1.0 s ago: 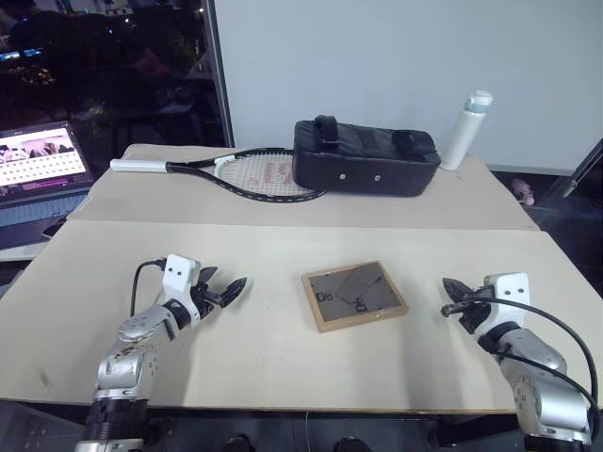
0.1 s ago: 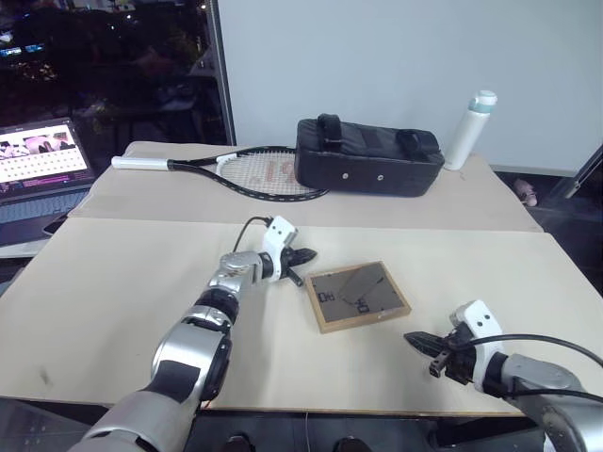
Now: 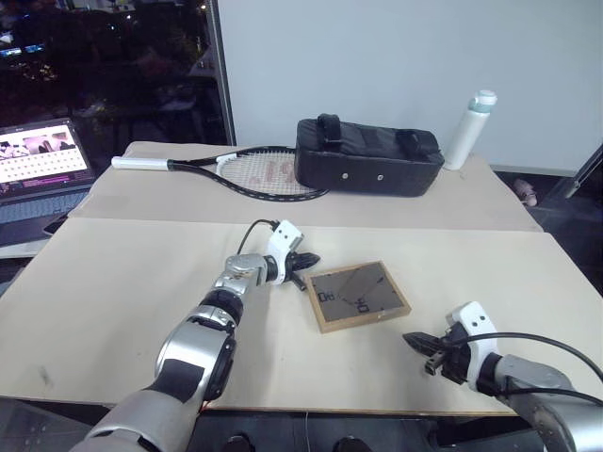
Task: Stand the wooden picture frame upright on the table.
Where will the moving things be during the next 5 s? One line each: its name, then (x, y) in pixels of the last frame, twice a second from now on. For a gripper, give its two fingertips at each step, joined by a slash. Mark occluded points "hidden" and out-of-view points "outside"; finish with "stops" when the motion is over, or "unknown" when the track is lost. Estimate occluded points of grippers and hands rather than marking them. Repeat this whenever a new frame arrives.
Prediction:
wooden picture frame: (356, 296) (348, 303) (326, 311) (333, 314) (326, 314) (328, 308) (334, 282) (334, 263) (337, 259) (346, 249) (344, 250)
left gripper: (318, 257)/(320, 259) (314, 294)/(316, 296) (289, 310)/(291, 309) (262, 310)/(265, 307) (295, 343)/(304, 338) (313, 335)/(318, 331) (316, 313)/(321, 310) (318, 303)/(322, 300) (317, 297)/(322, 294) (327, 289)/(331, 286) (324, 290)/(329, 286)
right gripper: (402, 335)/(404, 333) (381, 300)/(383, 299) (354, 299)/(356, 298) (369, 318)/(371, 316) (359, 330)/(361, 328) (362, 327)/(363, 323) (368, 304)/(372, 299) (340, 276)/(357, 256) (371, 247)/(392, 227) (337, 259)/(354, 231) (333, 265)/(347, 237)

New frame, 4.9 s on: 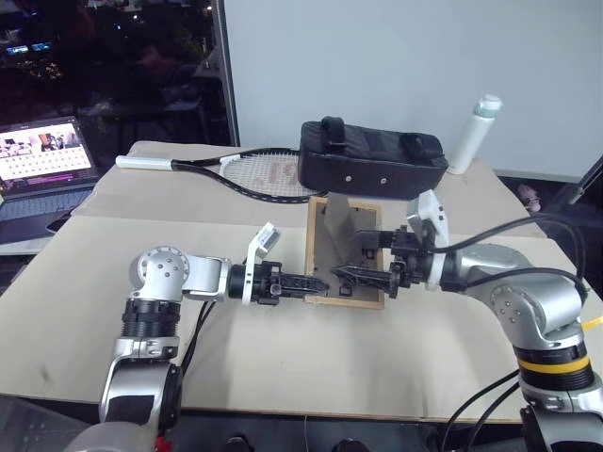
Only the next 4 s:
wooden picture frame: (345, 250) (342, 248) (340, 246) (338, 243) (339, 248) (340, 250) (337, 248) (332, 252) (326, 258)
left gripper: (325, 290)/(330, 287) (320, 287)/(325, 282) (314, 285)/(320, 277) (310, 282)/(315, 272) (310, 286)/(315, 277) (293, 261)/(298, 249) (274, 236)/(281, 240) (271, 236)/(283, 253) (268, 235)/(284, 261)
right gripper: (330, 270)/(345, 236) (348, 246)/(355, 239) (367, 223)/(366, 242) (380, 201)/(373, 242) (366, 212)/(365, 236) (364, 220)/(365, 238) (354, 240)/(355, 252) (337, 271)/(340, 273) (323, 293)/(328, 289)

